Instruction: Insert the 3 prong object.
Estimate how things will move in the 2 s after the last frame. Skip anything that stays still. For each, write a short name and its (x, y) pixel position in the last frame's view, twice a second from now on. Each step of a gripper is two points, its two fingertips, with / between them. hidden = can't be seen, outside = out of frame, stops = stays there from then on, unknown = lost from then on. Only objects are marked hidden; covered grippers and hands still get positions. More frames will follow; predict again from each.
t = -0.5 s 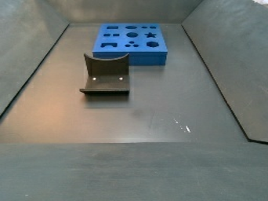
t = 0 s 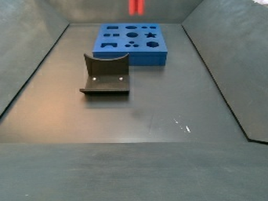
red three-prong object: (137, 3) (137, 15) (133, 25) (133, 26) (132, 35)
robot gripper: outside (126, 12)/(149, 12) (123, 22)/(144, 22) (122, 23)/(144, 24) (122, 35)/(142, 36)

